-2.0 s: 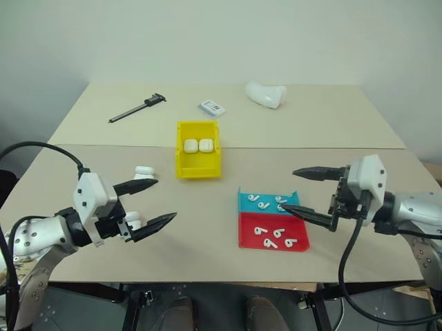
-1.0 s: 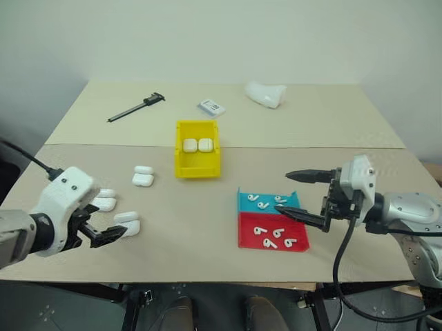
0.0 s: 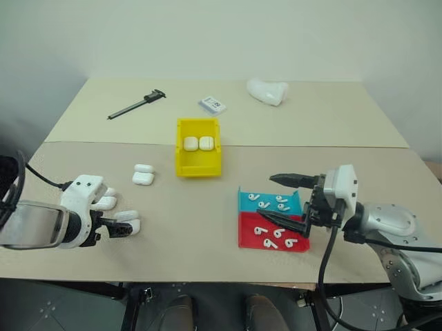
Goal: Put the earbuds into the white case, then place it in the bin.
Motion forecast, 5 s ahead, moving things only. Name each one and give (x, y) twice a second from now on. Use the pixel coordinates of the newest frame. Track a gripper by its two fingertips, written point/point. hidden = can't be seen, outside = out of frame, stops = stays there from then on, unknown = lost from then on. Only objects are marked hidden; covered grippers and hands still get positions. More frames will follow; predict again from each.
left gripper: (115, 221)/(133, 230) (122, 217)/(136, 223) (100, 218)/(114, 229) (101, 220)/(117, 236) (104, 221)/(120, 239) (99, 216)/(115, 233) (94, 211)/(109, 227) (97, 214)/(116, 231) (106, 219)/(128, 236) (113, 221)/(138, 238) (116, 222)/(142, 230)
right gripper: (269, 178)/(256, 210) (262, 179)/(248, 212) (260, 182)/(246, 214) (259, 184)/(244, 215) (258, 186)/(243, 217) (259, 188)/(243, 218) (259, 190)/(242, 220) (258, 189)/(242, 220) (256, 187)/(240, 218) (252, 185)/(236, 216) (251, 185)/(235, 215)

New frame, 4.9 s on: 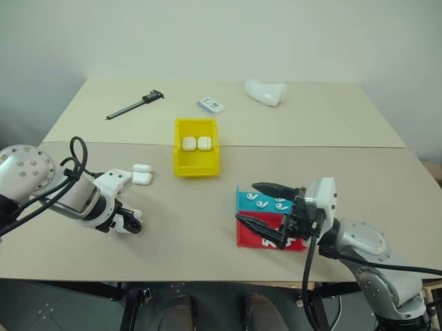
white earbud charging case: (128, 221) (132, 220) (135, 215) (139, 193) (144, 171) (181, 169) (219, 182) (231, 188) stops
left gripper: (115, 222)/(140, 230) (121, 223)/(147, 230) (124, 217)/(149, 224) (129, 194)/(155, 201) (133, 170)/(161, 178) (177, 163)/(195, 186) (220, 171)/(231, 206) (232, 177)/(243, 213) (232, 178)/(244, 214) stops
right gripper: (251, 185)/(235, 215) (251, 186)/(235, 216) (252, 190)/(237, 221) (259, 189)/(246, 223) (265, 188)/(255, 224) (277, 201)/(274, 231) (290, 217)/(290, 242) (292, 223)/(292, 245) (292, 225)/(291, 245) stops

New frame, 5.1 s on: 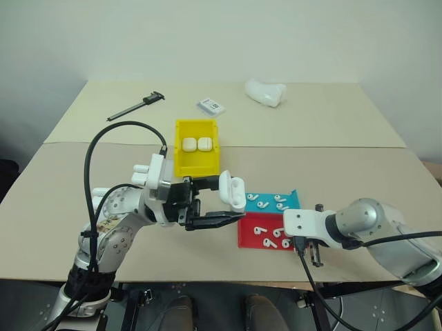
white earbud charging case: (233, 191) (233, 191) (233, 191) (233, 191) (233, 191) (233, 191) (233, 191) (244, 181) stops
white earbud: (287, 243) (287, 239) (286, 239) (286, 238) (285, 238) (285, 237) (286, 237) (299, 151) (288, 136) (270, 154) (251, 172)
left gripper: (233, 181)/(246, 215) (233, 181)/(246, 216) (233, 181)/(247, 216) (233, 181)/(247, 216) (233, 181)/(247, 216) (233, 182)/(247, 217) (233, 182)/(247, 216) (245, 171)/(256, 206) stops
right gripper: (292, 228)/(290, 245) (291, 227)/(289, 242) (289, 232)/(288, 241) (288, 233)/(287, 241) (287, 233)/(285, 241) (285, 233)/(283, 241) (285, 234)/(285, 240) (300, 145)/(294, 152) (291, 124)/(283, 135) (276, 137)/(266, 155) (260, 150)/(249, 175)

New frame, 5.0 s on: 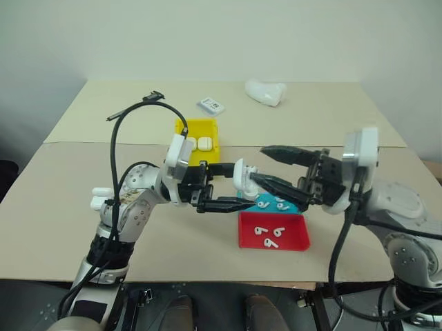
white earbud charging case: (246, 179) (241, 175) (236, 172) (235, 172) (234, 171) (232, 171) (231, 171) stops
white earbud: (251, 172) (246, 169) (240, 165) (239, 165) (238, 164) (236, 165) (235, 165) stops
left gripper: (247, 169)/(256, 203) (241, 166)/(253, 200) (235, 163)/(249, 197) (234, 163)/(249, 196) (233, 162)/(248, 195) (231, 163)/(246, 196) (230, 163)/(244, 196) stops
right gripper: (260, 150)/(249, 175) (277, 157)/(271, 175) (279, 178)/(280, 190) (278, 185)/(280, 196) (276, 176)/(278, 187) (264, 186)/(268, 197) (258, 192)/(263, 202) (258, 193)/(264, 204) (259, 195)/(265, 206) (259, 197)/(264, 207) (259, 200)/(263, 208)

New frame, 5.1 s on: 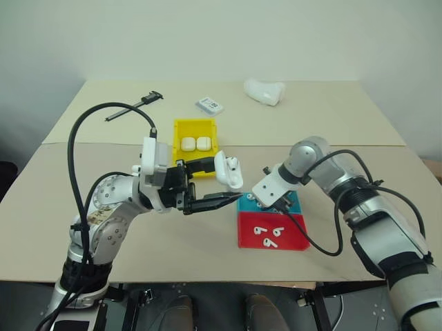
white earbud charging case: (229, 170) (228, 170) (228, 171) (234, 169) (245, 165) (250, 163) (250, 163) (255, 165) (264, 170) (251, 148) (212, 126)
white earbud: (232, 163) (231, 163) (231, 164) (238, 162) (249, 159) (253, 156) (253, 156) hidden hidden hidden hidden
white earbud: (262, 204) (261, 204) (262, 203) (275, 185) (289, 132) (265, 157) (255, 168) (260, 170) (269, 174) hidden hidden
left gripper: (227, 162)/(243, 194) (227, 162)/(243, 194) (226, 163)/(243, 195) (232, 160)/(249, 193) (243, 157)/(259, 188) (249, 155)/(263, 185) (249, 155)/(262, 185) (252, 156)/(266, 185) (260, 158)/(274, 187) (244, 139)/(262, 162) (203, 124)/(223, 132)
right gripper: (259, 200)/(262, 208) (259, 200)/(262, 208) (261, 199)/(263, 206) (273, 180)/(274, 190) (290, 126)/(285, 135) (267, 147)/(261, 157) (260, 160)/(254, 177) (255, 161)/(250, 179) (245, 160)/(243, 169) (259, 149)/(258, 153) (260, 150)/(260, 153)

